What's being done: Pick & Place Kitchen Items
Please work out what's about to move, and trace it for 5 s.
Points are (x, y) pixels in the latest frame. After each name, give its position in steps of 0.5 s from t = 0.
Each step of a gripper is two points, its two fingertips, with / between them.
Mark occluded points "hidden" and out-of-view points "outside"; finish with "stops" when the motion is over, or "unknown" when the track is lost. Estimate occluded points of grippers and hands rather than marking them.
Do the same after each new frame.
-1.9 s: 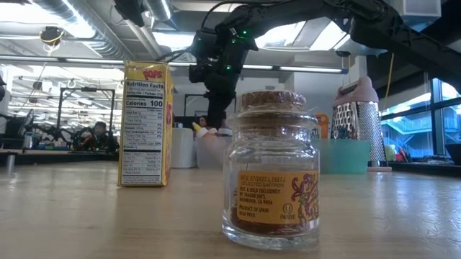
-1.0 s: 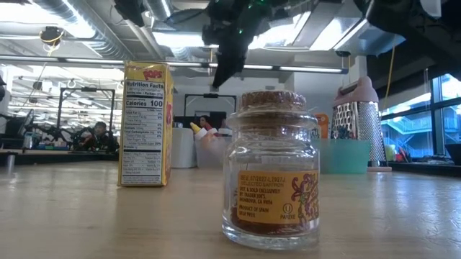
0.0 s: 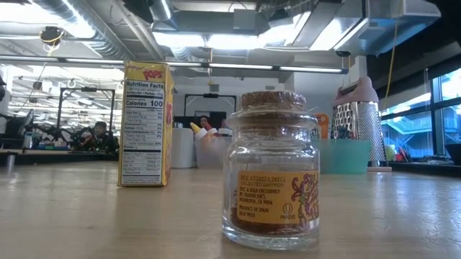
robot's left gripper: (152, 22)/(146, 16) (141, 26)/(135, 19) (142, 25)/(135, 19) (180, 34)/(174, 29) (203, 86)/(194, 84) (200, 115)/(190, 113) (203, 115)/(195, 114) (202, 123)/(193, 123) stops

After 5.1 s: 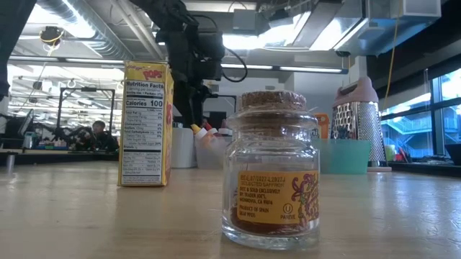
robot's left gripper: (199, 124)/(192, 124) (197, 133)/(190, 132) (197, 133)/(190, 133) (195, 133)/(192, 133) (191, 133)/(190, 133) (190, 133)/(190, 133) (184, 133)/(184, 133) (186, 130)/(184, 130) (189, 123)/(182, 121) (200, 116)/(194, 116) (201, 116)/(195, 114)

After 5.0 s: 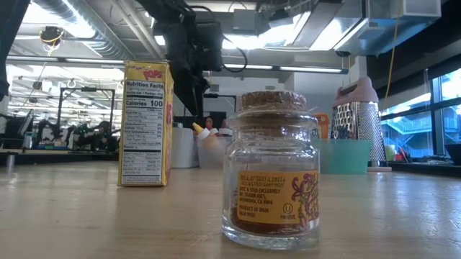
robot's left gripper: (201, 116)/(195, 114) (199, 115)/(194, 112) (165, 102)/(158, 96) (181, 68)/(176, 62) (190, 90)/(186, 84) (196, 106)/(193, 104) (196, 112)/(192, 113) (197, 122)/(194, 124) (199, 126)/(195, 129) stops

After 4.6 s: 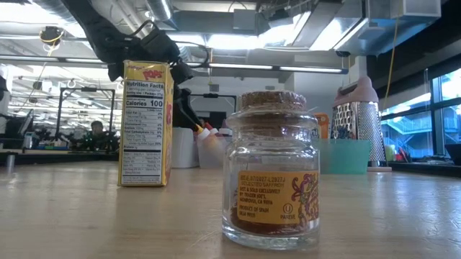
robot's left gripper: (201, 126)/(198, 130) (201, 126)/(198, 130) (200, 128)/(199, 129) (199, 130)/(198, 130) (198, 128)/(198, 129) (201, 115)/(201, 115) (203, 113)/(203, 113) (204, 111)/(204, 111) (202, 103)/(201, 103) (203, 110)/(203, 111) (208, 112)/(208, 112)

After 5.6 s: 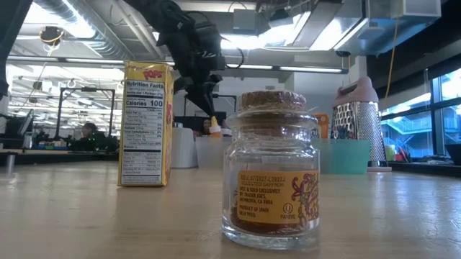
robot's left gripper: (212, 114)/(212, 114) (214, 111)/(214, 111) (193, 53)/(193, 53) (175, 14)/(175, 13) outside (142, 8)/outside (108, 48)/(79, 40) (112, 90)/(83, 85) (128, 88)/(87, 77) (137, 95)/(95, 87) (161, 100)/(121, 100)

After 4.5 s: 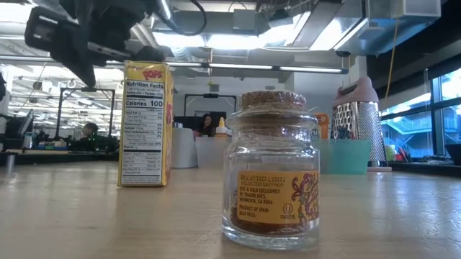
yellow Pops cereal box: (145, 124) (145, 124) (145, 124) (146, 124) (145, 124) (144, 124) (148, 123) (164, 120) (186, 30) hidden hidden
robot's left gripper: (137, 95)/(95, 87) (161, 100)/(121, 100) (172, 116)/(130, 113) (181, 98)/(136, 95) (174, 97)/(125, 92) (176, 100)/(132, 98) (168, 100)/(141, 100) (169, 103)/(149, 101) (185, 30)/(177, 24) outside outside

